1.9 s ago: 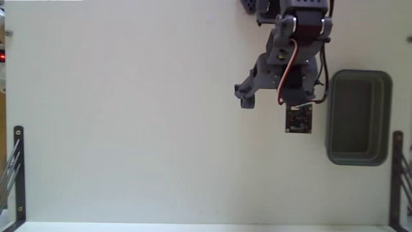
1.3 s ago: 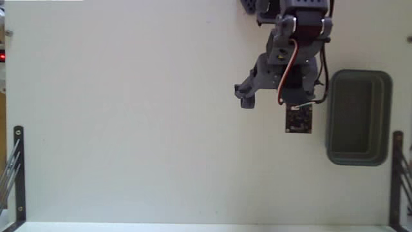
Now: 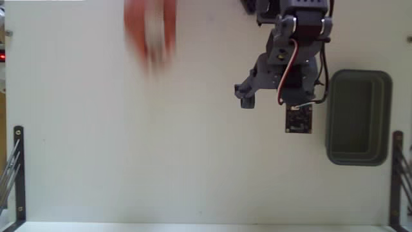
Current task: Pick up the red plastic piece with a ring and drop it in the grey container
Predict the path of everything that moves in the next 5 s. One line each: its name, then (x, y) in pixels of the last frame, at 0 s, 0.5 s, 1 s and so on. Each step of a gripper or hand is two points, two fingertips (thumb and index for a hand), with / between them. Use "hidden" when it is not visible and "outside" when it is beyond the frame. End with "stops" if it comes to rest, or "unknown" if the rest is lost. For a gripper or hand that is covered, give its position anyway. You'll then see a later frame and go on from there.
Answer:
red plastic piece with a metal ring: (156, 61) (182, 107) (205, 148) stops
human hand: (169, 57)/(146, 70) (173, 48)/(159, 65) (176, 40)/(170, 61) outside outside outside outside outside outside outside outside

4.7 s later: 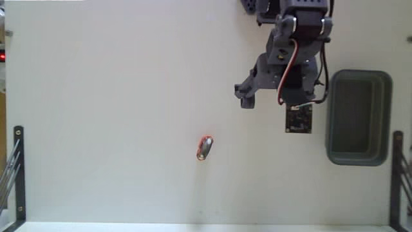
gripper: (280, 97)/(279, 45) (280, 97)/(279, 45) (280, 97)/(279, 45) (280, 97)/(279, 45) (280, 97)/(279, 45) (280, 97)/(279, 45) (275, 97)/(276, 45) (262, 95)/(270, 44) (251, 93)/(264, 43) (247, 91)/(263, 43) (243, 90)/(261, 43)

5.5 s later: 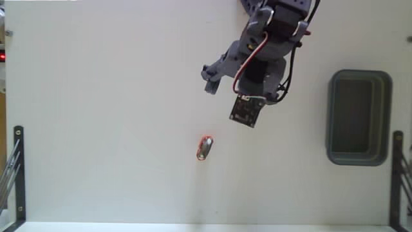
gripper: (243, 90)/(261, 43) (236, 106)/(255, 57) (229, 124)/(247, 74) (222, 140)/(241, 90) (215, 155)/(235, 106) (214, 159)/(233, 110) stops

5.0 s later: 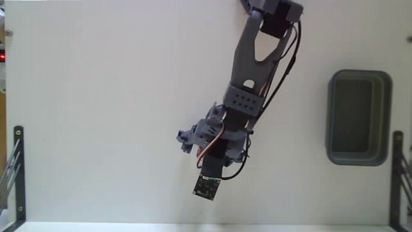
gripper: (213, 158)/(231, 111) (213, 158)/(231, 111) (213, 158)/(231, 111) (213, 158)/(230, 113) (213, 158)/(229, 115) (213, 158)/(228, 117) (212, 158)/(227, 120) (212, 158)/(226, 122) (212, 158)/(225, 125) (212, 159)/(224, 127) (212, 159)/(223, 130)

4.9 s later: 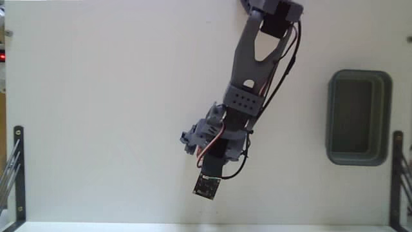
gripper: (212, 159)/(223, 129) (212, 159)/(222, 132) (212, 159)/(221, 135) (212, 159)/(220, 138) (212, 159)/(219, 140) (212, 159)/(218, 143) (211, 159)/(217, 146) (211, 159)/(216, 148) (211, 159)/(214, 151) (211, 159)/(213, 154) (211, 159)/(212, 156)

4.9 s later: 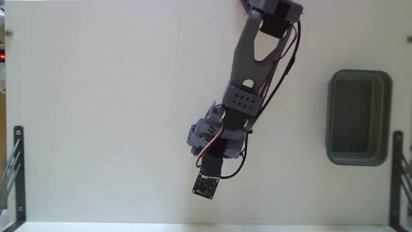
gripper: (211, 159)/(212, 156) (211, 159)/(212, 158) (211, 159)/(211, 158) (211, 158)/(211, 158) (212, 159)/(212, 158) (213, 165)/(213, 165) (213, 167)/(213, 167) stops

